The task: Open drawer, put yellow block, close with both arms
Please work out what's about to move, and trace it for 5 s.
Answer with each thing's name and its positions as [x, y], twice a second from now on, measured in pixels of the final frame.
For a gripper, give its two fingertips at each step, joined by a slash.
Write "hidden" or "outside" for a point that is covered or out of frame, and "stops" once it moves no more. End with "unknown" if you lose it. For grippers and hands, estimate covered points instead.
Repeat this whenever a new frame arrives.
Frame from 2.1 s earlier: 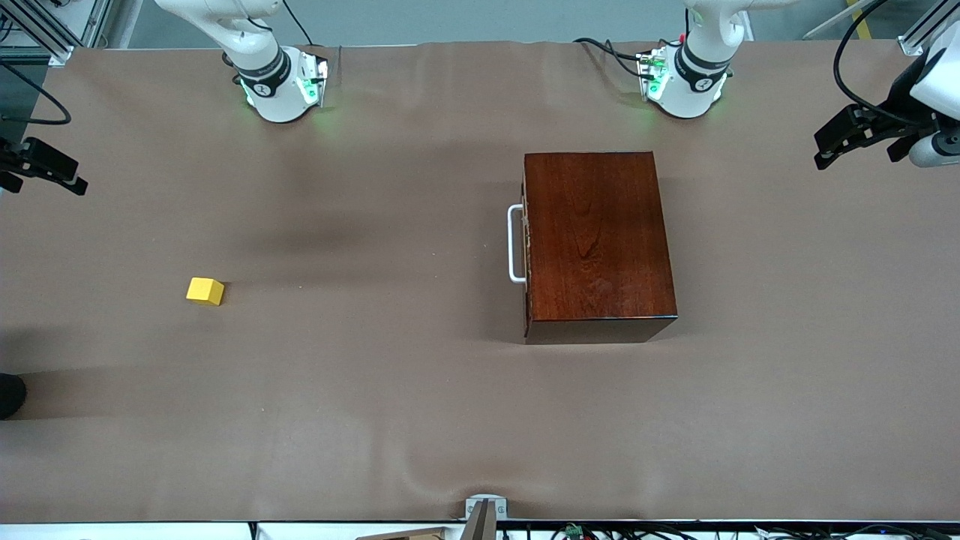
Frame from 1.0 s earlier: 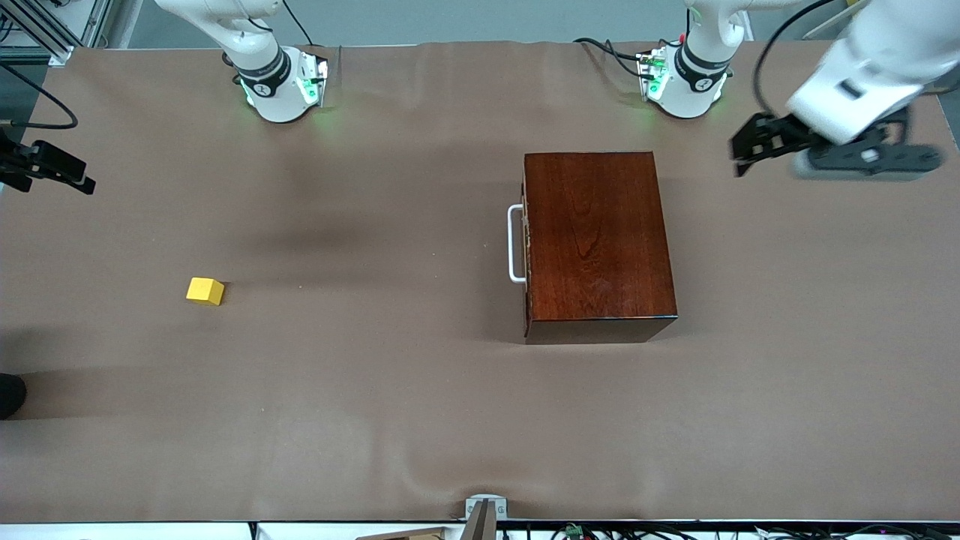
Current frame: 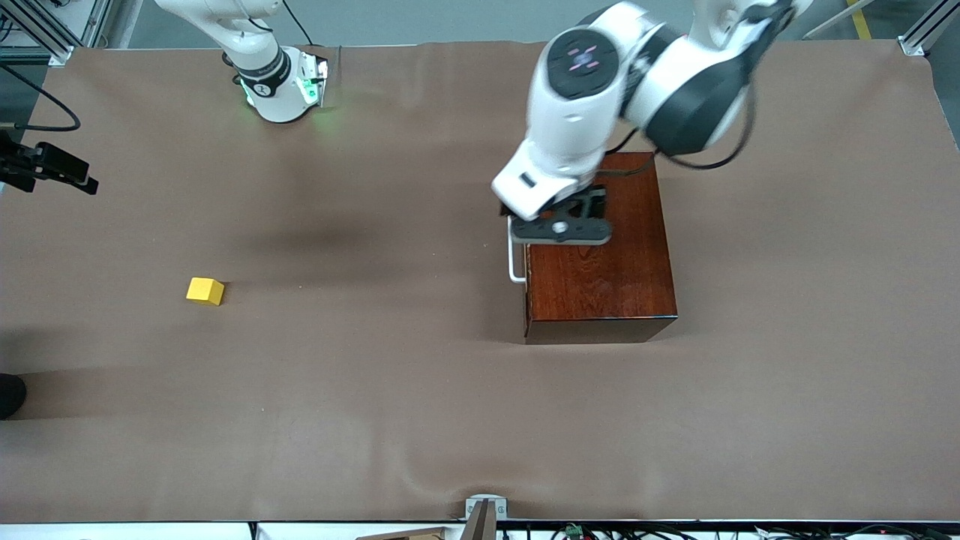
wooden drawer with white handle: [586, 247] [586, 247] [586, 247] [586, 247] [585, 247] [582, 247] [573, 247] [556, 247] [543, 247] [534, 247] [533, 247]
robot's left gripper: [522, 221]/[576, 222] [476, 241]/[523, 237] [466, 247]/[510, 241] [468, 248]/[509, 244] [475, 254]/[515, 249] [476, 255]/[514, 251] [460, 258]/[499, 252] [439, 257]/[480, 251] [427, 260]/[468, 252] [416, 263]/[458, 256] [414, 264]/[456, 256]
robot's right gripper: [36, 187]/[94, 189] [36, 188]/[93, 191] [31, 199]/[89, 202] [48, 212]/[104, 215] [52, 214]/[107, 217] [67, 223]/[119, 226] [75, 237]/[125, 241] [87, 255]/[136, 259] [97, 266]/[143, 270] [109, 278]/[153, 284] [127, 288]/[169, 293]

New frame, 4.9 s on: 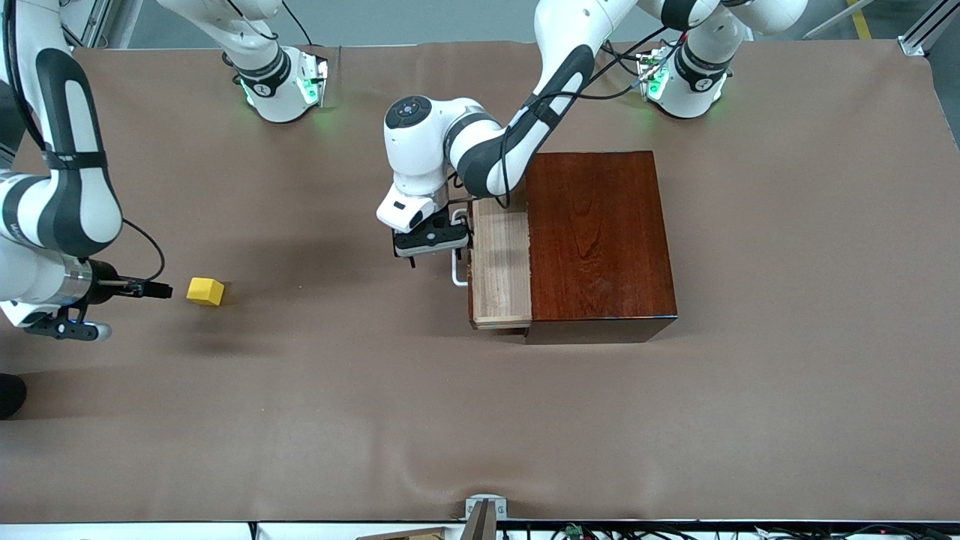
yellow block: [206, 291] [206, 291] [206, 291] [206, 291] [206, 293] [208, 294] [202, 291] [211, 282] [252, 273] [301, 262] [345, 246]
robot's left gripper: [414, 264]/[455, 257] [424, 250]/[467, 239] [445, 211]/[496, 199] [553, 181]/[612, 159] [681, 177]/[751, 166] [765, 169]/[838, 161] [782, 174]/[850, 168] [789, 175]/[857, 174] [788, 169]/[855, 170] [801, 174]/[868, 172] [814, 177]/[880, 173]
robot's right gripper: [125, 287]/[167, 292] [144, 293]/[184, 298] [160, 297]/[198, 302] [173, 290]/[210, 294] [188, 288]/[218, 292] [196, 290]/[217, 293] [189, 289]/[211, 291] [196, 278]/[219, 282] [236, 269]/[258, 277] [294, 254]/[314, 267] [350, 236]/[369, 253]

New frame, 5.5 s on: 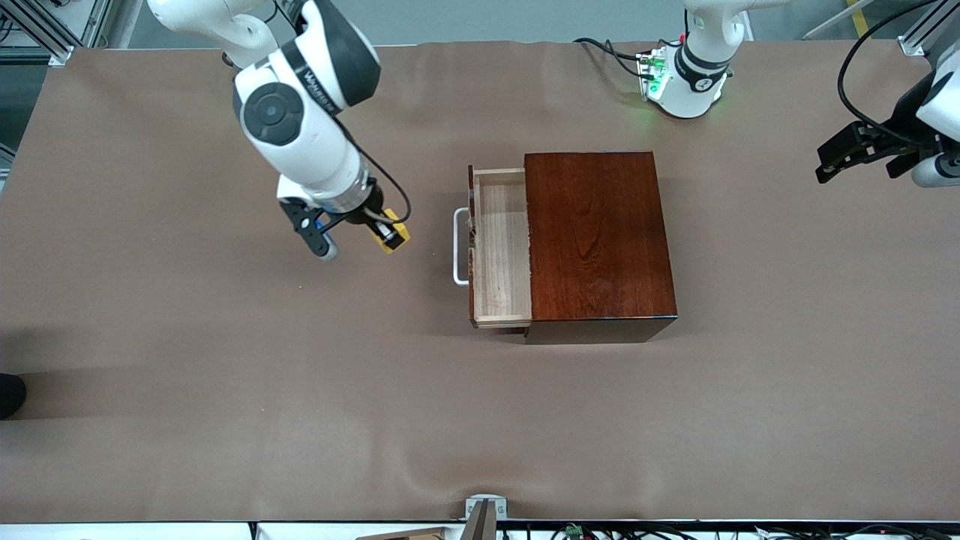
yellow block: [390, 231] [435, 221] [474, 215] [488, 222] [492, 227] stops
robot's left gripper: [821, 178]/[887, 173] [833, 179]/[899, 172] [832, 181]/[897, 174] [838, 183]/[903, 175] [836, 183]/[900, 176] [828, 182]/[894, 176] [786, 181]/[851, 181] [699, 193]/[759, 197] [590, 204]/[645, 203] [492, 219]/[542, 208] [424, 248]/[464, 228]
robot's right gripper: [382, 221]/[398, 241] [438, 211]/[449, 235] [474, 198]/[482, 222] [489, 207]/[495, 230] [494, 220]/[498, 243] [495, 220]/[498, 243] [496, 214]/[500, 252] [489, 210]/[494, 253] [453, 230]/[462, 276] [406, 250]/[420, 296] [345, 250]/[369, 294]

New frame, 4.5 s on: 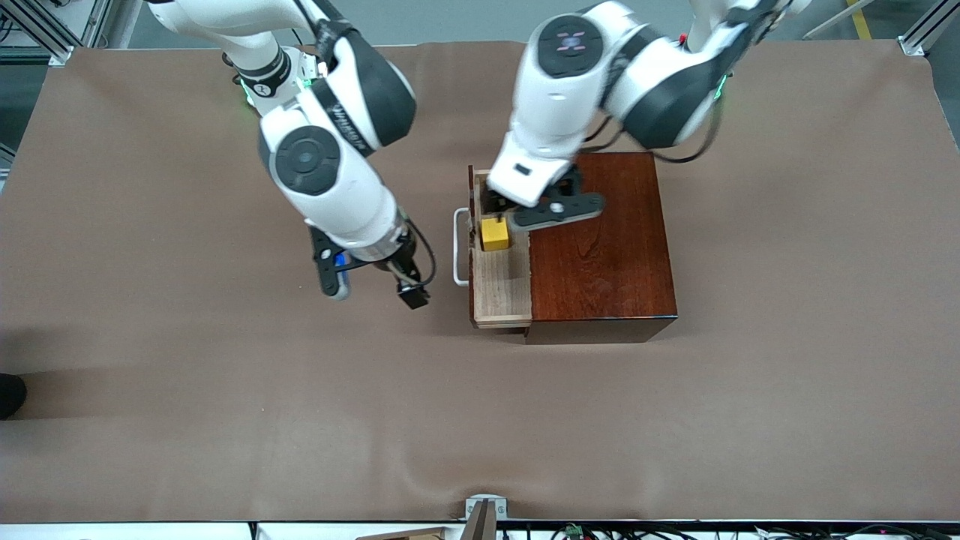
wooden drawer with white handle: [533, 247] [533, 247] [533, 247] [533, 247] [538, 247] [553, 247] [565, 247] [577, 247] [586, 247] stops
robot's left gripper: [498, 217]/[548, 207] [427, 246]/[468, 227] [405, 259]/[437, 235] [412, 268]/[442, 242] [423, 270]/[451, 242] [441, 273]/[467, 243] [463, 274]/[485, 240] [479, 274]/[497, 238] [485, 274]/[502, 238] [485, 274]/[502, 238] [469, 270]/[498, 235]
robot's right gripper: [410, 249]/[424, 296] [350, 250]/[373, 294] [294, 250]/[326, 289] [228, 245]/[270, 275] [176, 229]/[224, 251] [127, 217]/[181, 231] [79, 201]/[142, 205] [18, 190]/[84, 189] [29, 175]/[94, 172] [24, 177]/[90, 174] [21, 178]/[88, 175]

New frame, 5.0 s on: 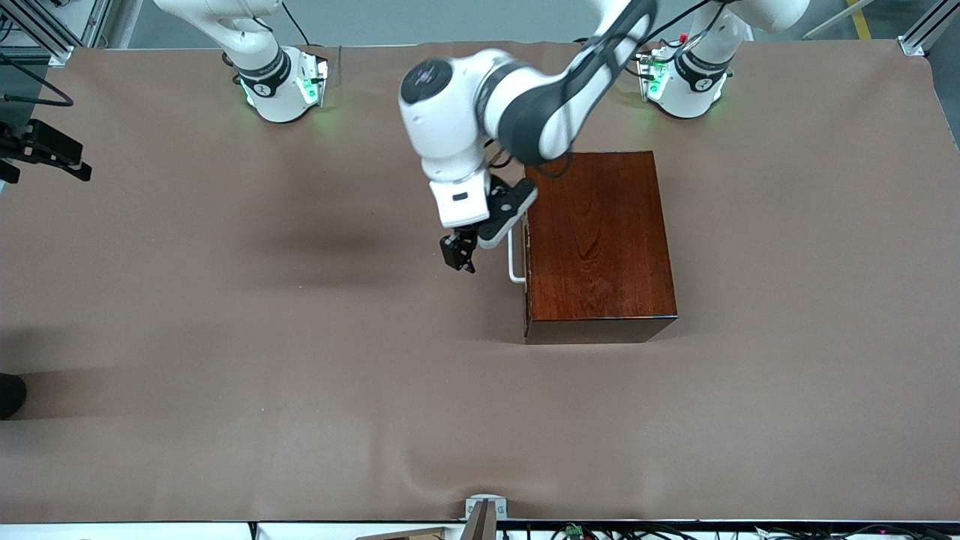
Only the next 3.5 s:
robot's left gripper: [470, 270]/[498, 235] [524, 247]/[570, 218] [621, 207]/[681, 190] [706, 198]/[771, 185] [783, 180]/[855, 173] [808, 178]/[879, 175] [794, 181]/[860, 181] [803, 166]/[871, 165]

